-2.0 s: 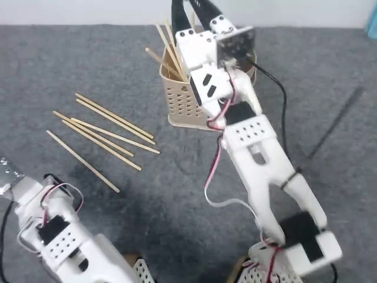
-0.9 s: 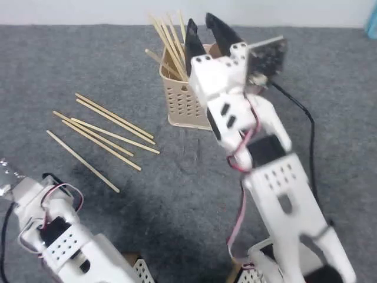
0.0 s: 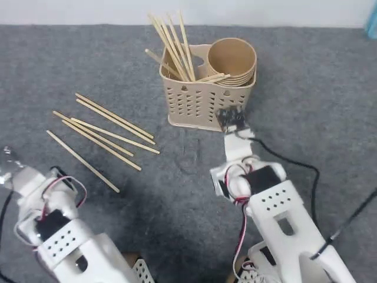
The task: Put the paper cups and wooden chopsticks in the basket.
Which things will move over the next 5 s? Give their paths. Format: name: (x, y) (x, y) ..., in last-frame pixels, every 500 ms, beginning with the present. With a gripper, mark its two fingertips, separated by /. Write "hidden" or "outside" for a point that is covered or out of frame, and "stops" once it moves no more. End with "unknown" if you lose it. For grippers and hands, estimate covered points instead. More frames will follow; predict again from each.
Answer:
wooden chopstick: (83, 161) (83, 161) (83, 161) (83, 161) (79, 164) (71, 165) (67, 162) (68, 130) (66, 46) (151, 6) (184, 44)
left gripper: (45, 195)/(59, 183) (36, 174)/(52, 161) (27, 154)/(46, 140) (39, 145)/(56, 134) (50, 141)/(57, 137) (41, 137)/(46, 135) (37, 127)/(41, 125) (37, 86)/(41, 84) (37, 9)/(44, 6) (121, 0)/(127, 0) (175, 0)/(181, 0)
right gripper: (220, 165)/(236, 160) (222, 172)/(236, 167) (224, 178)/(237, 174) stops

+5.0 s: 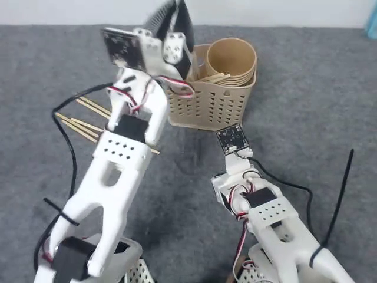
wooden chopstick: (184, 44) (191, 75) stops
wooden chopstick: (93, 134) (93, 134) (93, 134) (93, 134) (93, 134) (93, 134) (93, 136) (91, 142) (79, 124) (48, 87) (53, 60)
wooden chopstick: (101, 145) (101, 145) (101, 145) (101, 145) (101, 145) (101, 145) (100, 147) (95, 153) stops
left gripper: (175, 0)/(181, 0) (175, 25)/(196, 27) (110, 31)/(151, 28) (2, 70)/(31, 47) (13, 106)/(35, 85) (33, 119)/(51, 101) (47, 125)/(59, 112) (49, 117)/(53, 113) (34, 94)/(38, 91) (6, 64)/(11, 60) (9, 40)/(16, 36)

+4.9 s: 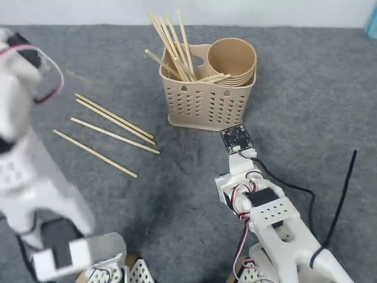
wooden chopstick: (44, 61) (88, 55) (128, 45) (151, 27) (181, 47) (193, 69) (198, 77) stops
left gripper: (3, 42)/(9, 38) (35, 31)/(43, 28) (69, 18)/(78, 17) (113, 1)/(121, 1) (171, 8)/(177, 9) (163, 24)/(200, 27) (103, 66)/(140, 62) (28, 116)/(49, 101) (37, 127)/(55, 113) (46, 139)/(61, 125) (52, 141)/(64, 129)

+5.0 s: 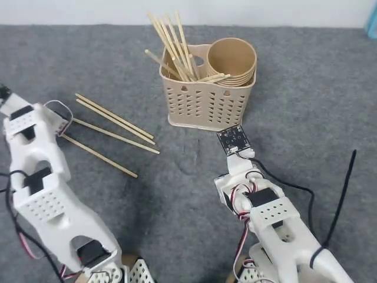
wooden chopstick: (95, 153) (88, 161) (81, 159) (82, 155) (85, 92) (121, 57) (166, 32) (174, 50) (173, 65) stops
left gripper: (52, 141)/(64, 129) (54, 140)/(58, 137) (46, 135)/(50, 132) (46, 122)/(50, 119) (44, 50)/(49, 46) (86, 18)/(92, 16) (140, 0)/(147, 0) (157, 0)/(163, 0) (137, 0)/(181, 0) (29, 36)/(48, 24) (40, 68)/(56, 56)

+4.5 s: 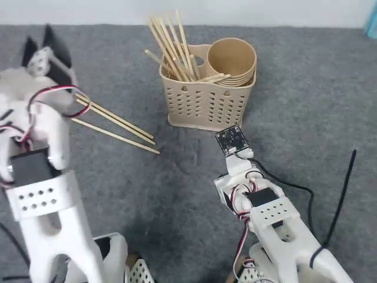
wooden chopstick: (115, 136) (115, 136) (115, 136) (115, 136) (115, 138) (110, 151) (106, 159) (101, 157) (97, 146) (92, 73) (117, 32)
left gripper: (29, 36)/(48, 24) (40, 68)/(56, 56) (50, 100)/(65, 88) (59, 126)/(73, 114) (67, 129)/(79, 119) (70, 134)/(77, 128) (67, 135)/(72, 132) (58, 126)/(63, 123) (53, 108)/(58, 105) (41, 41)/(50, 39) (67, 0)/(76, 0)

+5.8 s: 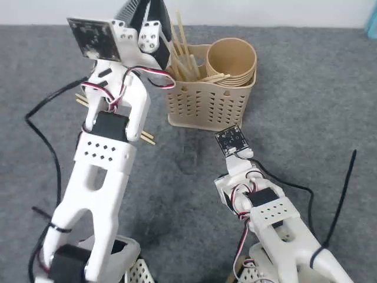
wooden chopstick: (167, 48) (169, 78) stops
wooden chopstick: (115, 121) (115, 121) (115, 121) (115, 121) (115, 121) (115, 121) (115, 121) (118, 124) (121, 127) (124, 132) (125, 134)
left gripper: (148, 0)/(156, 0) (146, 0)/(184, 0) (44, 2)/(84, 0) (41, 68)/(60, 49) (67, 94)/(83, 79) (72, 105)/(86, 92) (73, 107)/(85, 95) (75, 111)/(87, 98) (77, 114)/(88, 102) (79, 120)/(87, 112) (78, 120)/(82, 117)

